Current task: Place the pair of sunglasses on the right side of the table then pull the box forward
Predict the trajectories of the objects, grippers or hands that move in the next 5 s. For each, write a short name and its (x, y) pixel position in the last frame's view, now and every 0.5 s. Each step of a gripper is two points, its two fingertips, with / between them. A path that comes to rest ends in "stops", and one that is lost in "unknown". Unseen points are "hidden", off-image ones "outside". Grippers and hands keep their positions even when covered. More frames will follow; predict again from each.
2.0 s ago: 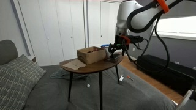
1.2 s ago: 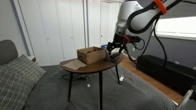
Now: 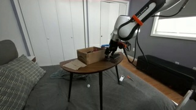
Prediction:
dark sunglasses: (110, 60) (110, 60) (110, 60) (111, 59) (115, 52) (121, 45) (123, 45) (123, 47) (122, 51) (120, 53) (120, 54)
gripper: (112, 55)/(106, 58) (110, 57)/(106, 59) (110, 59)/(109, 59) (110, 59)/(110, 59) (113, 50)/(113, 50) (122, 43)/(122, 43) (123, 43)/(123, 43) (124, 45)/(123, 45) (122, 50)/(122, 50) (122, 51)/(121, 51) (122, 51)/(120, 51)

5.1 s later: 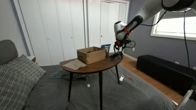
gripper: (122, 50)/(119, 51) (123, 43)/(116, 45) (121, 35)/(114, 36) (118, 34)/(112, 36) (116, 35)/(112, 36) (110, 37)/(107, 38) (99, 42)/(99, 44) (95, 46)/(98, 49) (94, 49)/(98, 52) (94, 50)/(98, 54) (94, 53)/(97, 55)

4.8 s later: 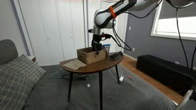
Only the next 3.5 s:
open cardboard box: (91, 55) (91, 56) (94, 56) (97, 56) (100, 58) (101, 60) stops
gripper: (94, 51)/(97, 54) (95, 54)/(97, 55) (98, 55)/(98, 55) (101, 53)/(101, 54) (104, 54)/(104, 55) (105, 54)/(107, 55) (102, 49)/(106, 50) (105, 37)/(106, 38)

